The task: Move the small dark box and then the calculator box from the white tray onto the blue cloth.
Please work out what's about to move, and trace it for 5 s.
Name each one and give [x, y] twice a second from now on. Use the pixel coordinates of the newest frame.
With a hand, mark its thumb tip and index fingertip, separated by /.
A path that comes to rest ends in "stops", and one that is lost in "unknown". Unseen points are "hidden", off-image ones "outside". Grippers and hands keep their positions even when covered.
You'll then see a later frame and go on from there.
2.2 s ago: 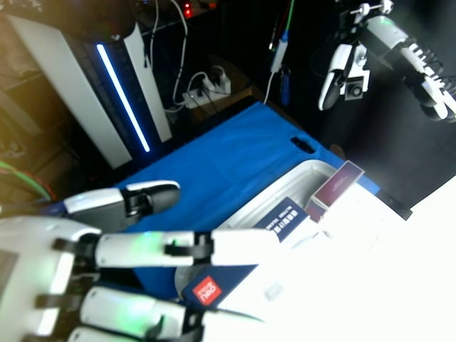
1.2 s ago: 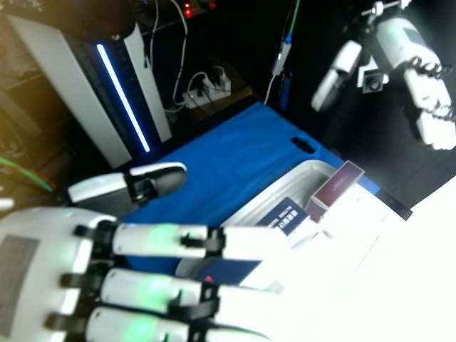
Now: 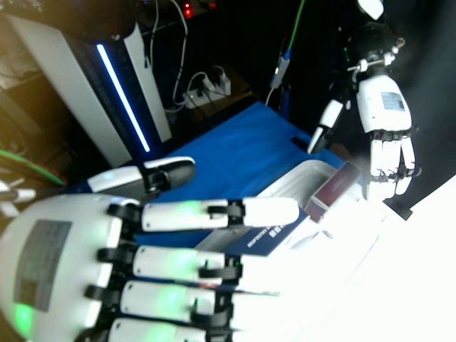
small dark maroon box: [336, 193] [336, 193] [336, 193] [336, 192] [335, 189] [328, 181] [295, 155] [266, 137] [251, 134] [247, 136] [246, 138]
left robot hand: [194, 167]/[297, 211] [192, 164]/[299, 209] [193, 160]/[298, 197] [194, 157]/[295, 185] [192, 152]/[293, 173] [191, 149]/[292, 163] [193, 148]/[293, 160] [194, 149]/[294, 157] [195, 148]/[296, 154] [196, 146]/[298, 152] [196, 144]/[299, 152]
right robot hand: [310, 152]/[370, 199] [311, 158]/[368, 203] [309, 164]/[355, 205] [317, 169]/[351, 205] [325, 168]/[351, 201] [326, 163]/[345, 193] [302, 138]/[315, 170] [279, 119]/[288, 153] [265, 114]/[269, 148] [258, 116]/[261, 150] [251, 120]/[258, 153]

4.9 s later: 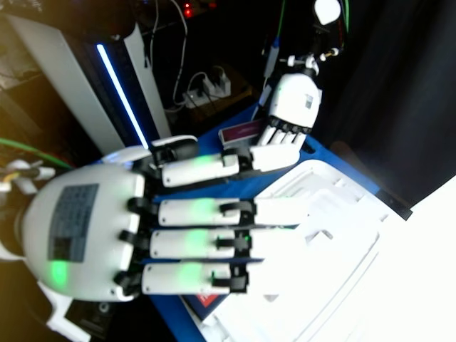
navy and white calculator box: [248, 259] [248, 259] [248, 259] [248, 259] [248, 259] [248, 259] [246, 259] [242, 257] [237, 221] [217, 184] [187, 155]
left robot hand: [197, 145]/[299, 152] [195, 143]/[299, 151] [205, 161]/[306, 174] [218, 185]/[318, 213] [231, 205]/[329, 252] [229, 231]/[319, 274] [222, 248]/[301, 285] [221, 252]/[276, 281] [223, 208]/[278, 230] [204, 163]/[257, 180] [175, 128]/[224, 138]
right robot hand: [252, 120]/[259, 152] [245, 119]/[255, 159] [241, 116]/[263, 168] [249, 120]/[280, 174] [262, 126]/[301, 177] [261, 124]/[304, 176] [259, 123]/[301, 176] [261, 125]/[303, 177] [271, 120]/[318, 179] [279, 120]/[333, 178] [284, 128]/[346, 175]

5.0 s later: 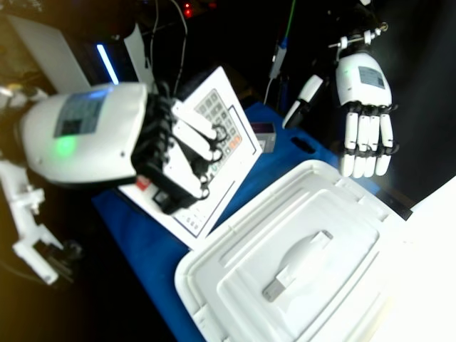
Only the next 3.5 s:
navy and white calculator box: [187, 155] [172, 162] [183, 180] [187, 178] [191, 177] [196, 176] stops
left robot hand: [175, 128]/[224, 138] [162, 135]/[201, 148] [177, 157]/[214, 168] [179, 157]/[217, 173] [181, 158]/[221, 177] [182, 155]/[232, 170] [182, 151]/[245, 152] [182, 149]/[247, 149]
right robot hand: [284, 128]/[346, 175] [285, 128]/[350, 175] [284, 129]/[346, 177] [282, 130]/[344, 179] [280, 130]/[341, 180] stops

